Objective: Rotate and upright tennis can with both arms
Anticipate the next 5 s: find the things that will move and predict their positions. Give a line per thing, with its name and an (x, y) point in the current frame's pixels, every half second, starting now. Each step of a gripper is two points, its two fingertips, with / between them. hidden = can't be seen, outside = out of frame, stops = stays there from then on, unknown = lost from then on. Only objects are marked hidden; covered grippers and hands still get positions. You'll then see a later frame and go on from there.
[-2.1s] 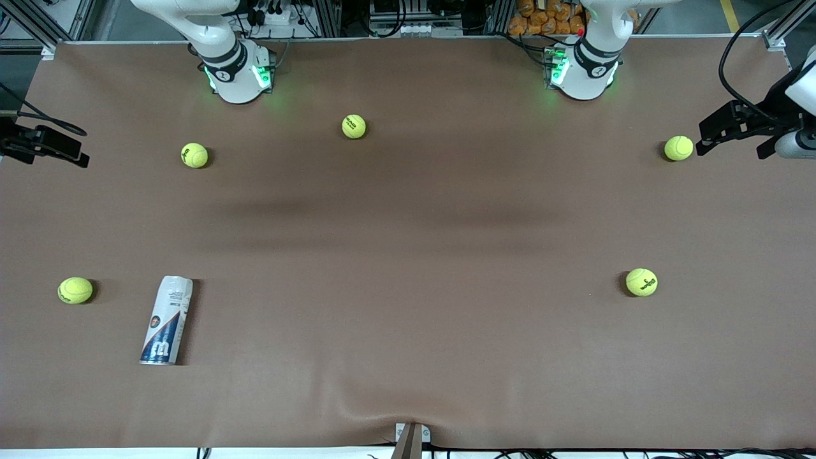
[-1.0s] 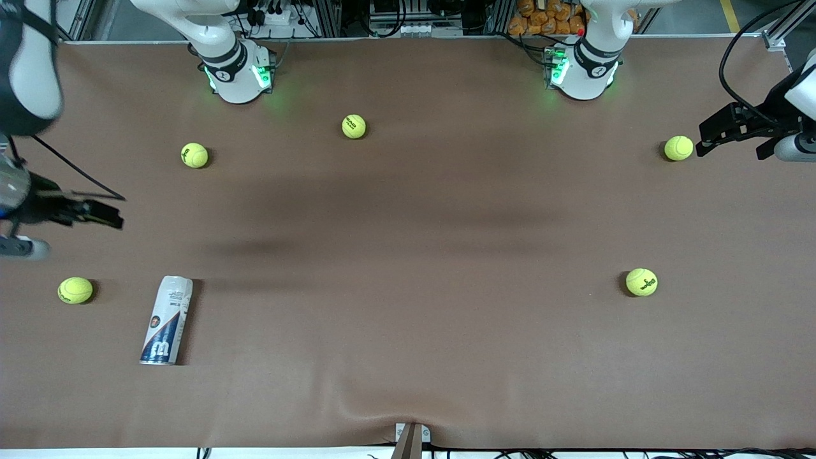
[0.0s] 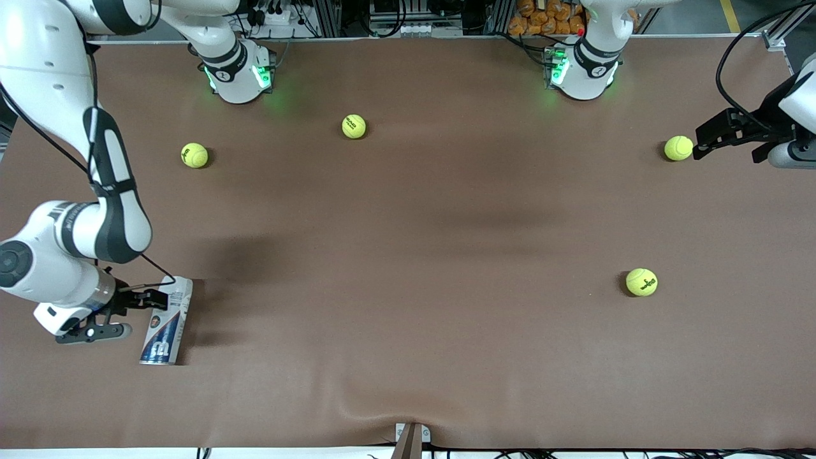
white and blue tennis can: (167, 320) (175, 326) (183, 331) (196, 336) (308, 312) (373, 276) (423, 249) (423, 259) (423, 268) (423, 274) (423, 274)
robot's left gripper: (697, 156)/(752, 158) (696, 156)/(751, 158) (696, 156)/(751, 158) (696, 156)/(751, 158) (698, 157)/(753, 158) (698, 159)/(752, 160) (695, 161)/(749, 163) (695, 162)/(748, 163) (644, 196)/(686, 201) (555, 255)/(584, 256) (478, 275)/(501, 270)
robot's right gripper: (125, 312)/(163, 307) (147, 319)/(182, 314) (154, 323)/(181, 318) (193, 340)/(209, 331) (298, 325)/(312, 301) (393, 292)/(398, 268) (425, 264)/(424, 242) (422, 275)/(422, 245) (395, 287)/(404, 254) (259, 329)/(296, 299) (105, 288)/(157, 272)

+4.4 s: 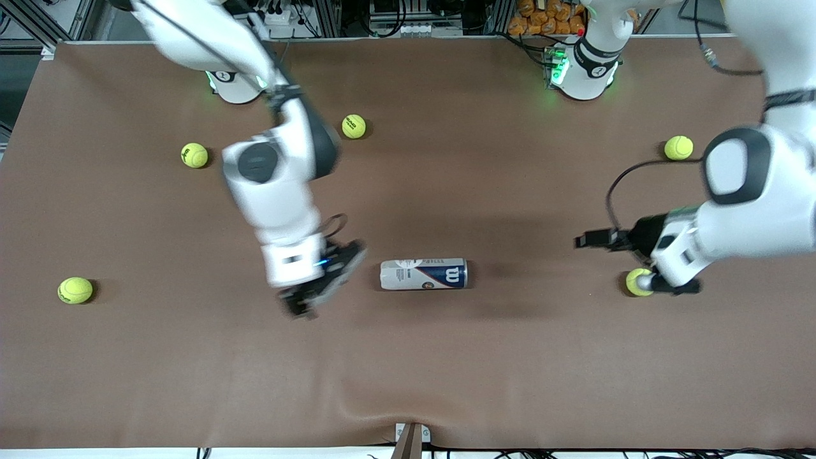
white and blue tennis can: (423, 274) (423, 274) (423, 274) (421, 276) (419, 279) (423, 270) (421, 252) (417, 241) (423, 249) stops
robot's left gripper: (578, 243)/(610, 246) (493, 271)/(517, 268) (464, 280)/(481, 272) (454, 280)/(462, 273) (445, 285)/(445, 284) (451, 286)/(452, 286) (422, 248)/(424, 248) (408, 233)/(410, 233) (399, 230)/(411, 236) (409, 223)/(451, 238) (581, 211)/(635, 211)
robot's right gripper: (310, 317)/(339, 284) (142, 307)/(192, 288) (34, 221)/(88, 211) (14, 172)/(66, 171) (14, 173)/(66, 173) (12, 172)/(67, 173) (8, 172)/(64, 173) (21, 170)/(77, 170) stops

